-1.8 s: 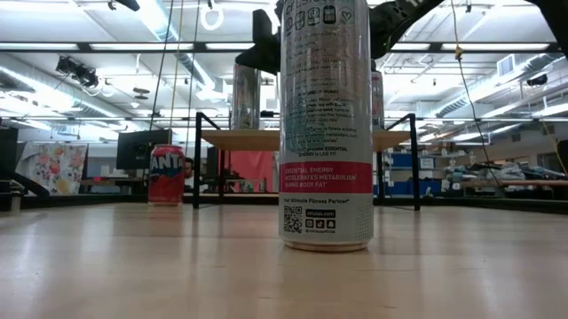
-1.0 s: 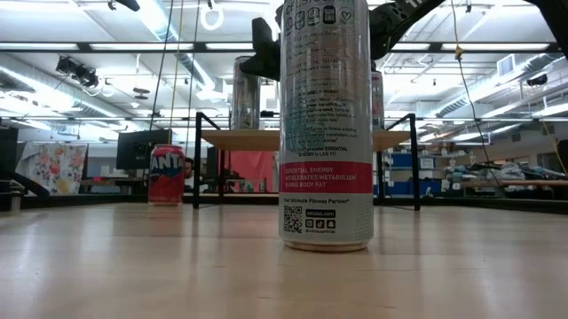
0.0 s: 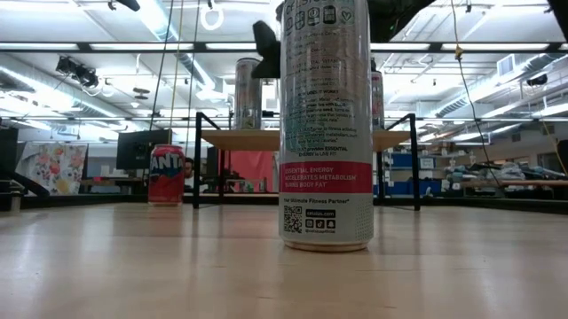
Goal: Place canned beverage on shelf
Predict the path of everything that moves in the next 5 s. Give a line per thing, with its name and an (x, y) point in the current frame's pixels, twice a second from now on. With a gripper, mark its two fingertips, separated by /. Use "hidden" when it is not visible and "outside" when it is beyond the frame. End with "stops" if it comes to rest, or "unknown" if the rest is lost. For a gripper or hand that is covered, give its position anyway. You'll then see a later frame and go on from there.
robot's right gripper: (254, 75)/(254, 76) (269, 71)/(269, 71) (270, 70)/(270, 70) (267, 68)/(268, 68) (267, 67)/(267, 68) (265, 68)/(265, 68) (262, 66)/(262, 66) (259, 74)/(259, 74) (261, 72)/(262, 72) (253, 46)/(253, 46) (283, 21)/(283, 21)

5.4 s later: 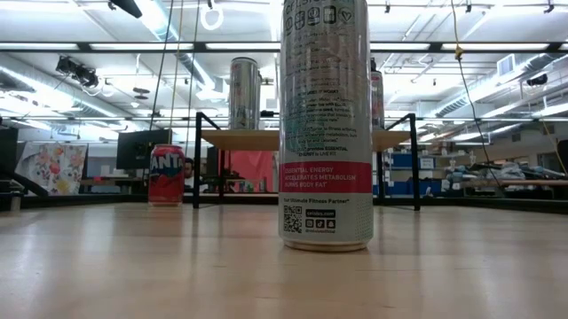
robot's left gripper: (141, 18)/(155, 1) (138, 19)/(152, 1) (139, 19)/outside (140, 19)/outside (143, 17)/outside (144, 16)/outside (144, 16)/outside (147, 14)/outside stops
robot's right gripper: outside outside outside outside outside outside outside outside outside outside outside/(313, 57)

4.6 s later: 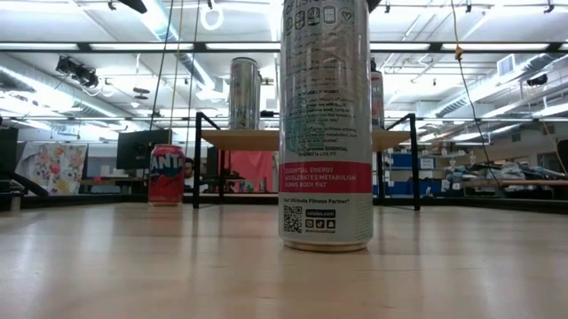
silver Celsius can with pink band: (326, 121) (326, 121) (324, 120) (319, 120) (314, 120) (302, 124) (299, 104) (297, 85) (314, 70) (336, 57) (355, 54)
robot's right gripper: outside/(324, 16) outside/(309, 56) outside/(302, 55) outside/(302, 52) (305, 9)/(301, 58) (291, 26)/(298, 65) (279, 47)/(301, 76) (283, 31)/(308, 50) (296, 19)/(320, 33) (322, 13)/(345, 23) (335, 30)/(358, 38)

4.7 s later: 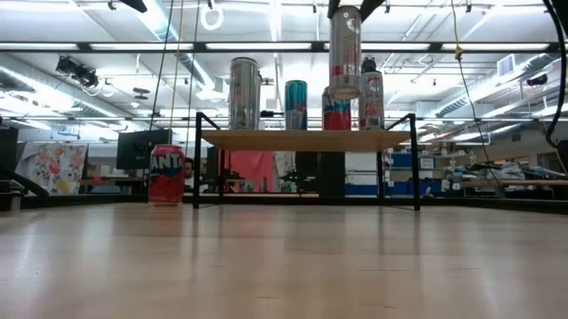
silver Celsius can with pink band: (345, 52) (362, 56) (379, 60) (383, 69) (383, 81) (383, 92) stops
robot's right gripper: (331, 20)/(354, 29) (337, 33)/(360, 40) (357, 25)/(379, 33) (371, 37)/(394, 44) (363, 53)/(385, 59) (366, 64)/(389, 68) (363, 64)/(387, 69) (363, 64)/(388, 69) (362, 63)/(389, 68) (365, 53)/(391, 60) (372, 12)/(394, 30)

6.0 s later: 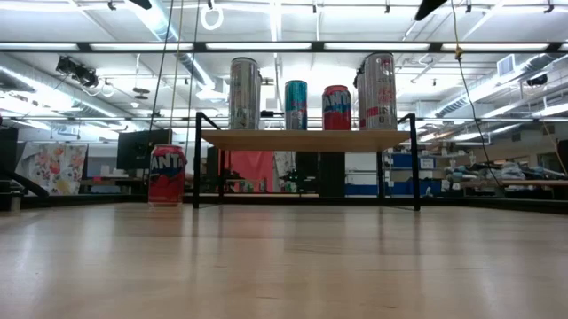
robot's right gripper: (400, 0)/(417, 22) (471, 3)/(490, 29) outside outside outside outside outside outside outside outside outside

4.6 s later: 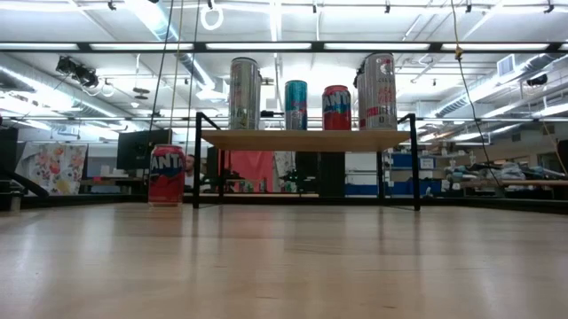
blue and silver Red Bull can: hidden hidden hidden hidden hidden (542, 142) (533, 116) (565, 90) hidden hidden hidden
robot's left gripper: (158, 3)/outside (158, 3)/outside outside outside outside outside outside outside outside outside outside
robot's right gripper: outside outside outside (535, 113)/outside (521, 110)/(541, 119) (546, 99)/(513, 110) outside/(506, 75) outside/(536, 37) outside outside outside

